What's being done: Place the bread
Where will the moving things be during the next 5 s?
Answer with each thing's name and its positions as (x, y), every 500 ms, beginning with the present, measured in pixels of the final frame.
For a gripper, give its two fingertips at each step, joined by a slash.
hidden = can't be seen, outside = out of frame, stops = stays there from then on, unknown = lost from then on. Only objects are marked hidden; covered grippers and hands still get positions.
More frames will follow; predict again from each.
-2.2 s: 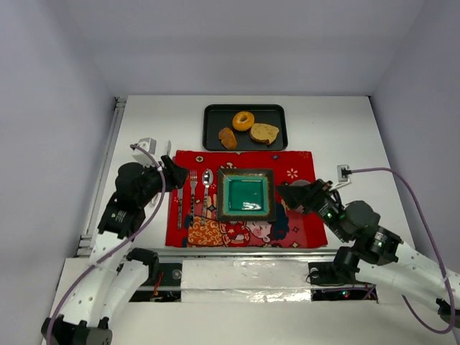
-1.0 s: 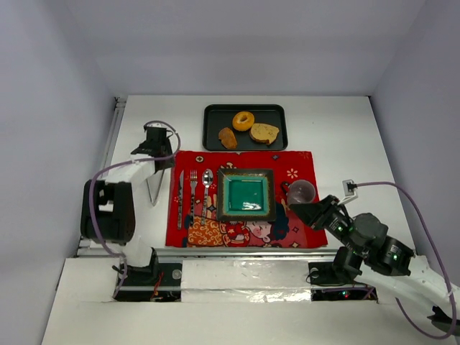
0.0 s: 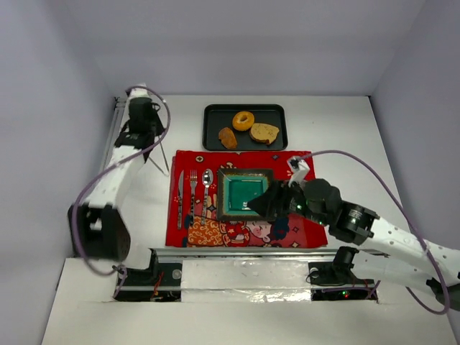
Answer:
metal tongs: (150, 137) (175, 141) (189, 155) (194, 166) (198, 168) (211, 162) (228, 167) (242, 175) (245, 159) (243, 145) (242, 146)
robot's left gripper: (155, 123)/(157, 123) (185, 132)/(186, 131) (194, 146)/(194, 147) (197, 161)/(196, 162) (199, 164)/(198, 168) (196, 157)/(202, 168) (172, 157)/(190, 160) (169, 168)/(188, 170) (170, 168)/(190, 173) stops
robot's right gripper: (247, 203)/(260, 201) (217, 185)/(217, 185) (194, 196)/(202, 186) (186, 206)/(185, 198) (187, 204)/(186, 200) (196, 191)/(198, 188) (216, 192)/(219, 191) (241, 197)/(246, 195) (241, 179)/(248, 177) (242, 163)/(251, 161) (239, 164)/(248, 163)

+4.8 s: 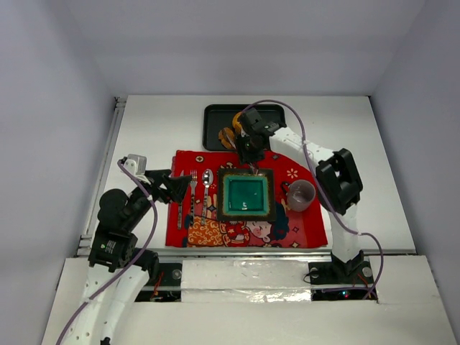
metal tongs: (242, 147) (242, 145) (248, 182) (250, 193) (251, 160) (264, 132) (260, 132) (260, 120) (267, 158) (276, 192) (270, 174)
small brown croissant: (228, 138) (229, 137) (229, 168) (231, 185) stops
orange bagel: (243, 121) (243, 121) (243, 121) (243, 121) (243, 121) (243, 121) (243, 121) (239, 107) (243, 143) (253, 178) (252, 183)
robot's right gripper: (240, 165)/(249, 163) (240, 162)/(245, 161) (246, 178)/(250, 177) (251, 217)/(258, 216) (245, 180)/(254, 180) (257, 144)/(265, 146) (254, 145)/(261, 147) (252, 142)/(254, 144) (259, 175)/(261, 176) (271, 214)/(273, 214) (263, 202)/(271, 203)

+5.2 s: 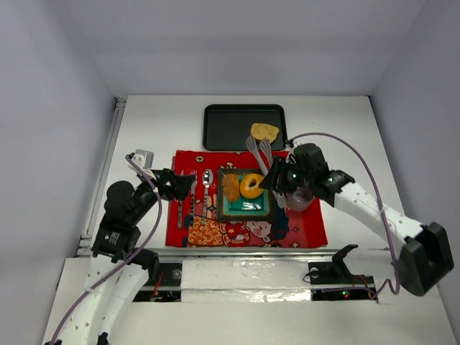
metal tongs: (268, 167) (283, 153) (280, 151) (271, 166) (265, 193) (267, 214) (271, 177) (309, 143) (337, 138) (336, 140) (336, 142)
slice of bread: (264, 133) (264, 133) (263, 132) (246, 145) (233, 170) (236, 199) stops
robot's left gripper: (175, 170)/(194, 175) (173, 170)/(192, 175) (173, 170)/(192, 175) (173, 170)/(193, 175) (173, 170)/(192, 173) (173, 170)/(192, 173) (174, 170)/(192, 174) (174, 172)/(193, 180) (177, 175)/(196, 184) (178, 174)/(197, 183) (179, 173)/(198, 180)
robot's right gripper: (260, 185)/(268, 186) (273, 166)/(281, 170) (272, 164)/(277, 167) (272, 154)/(274, 155) (259, 230)/(260, 230) (263, 238)/(265, 238) (259, 205)/(266, 206) (314, 131)/(319, 135) (327, 153)/(336, 157) (327, 141)/(346, 148) (312, 143)/(312, 143)

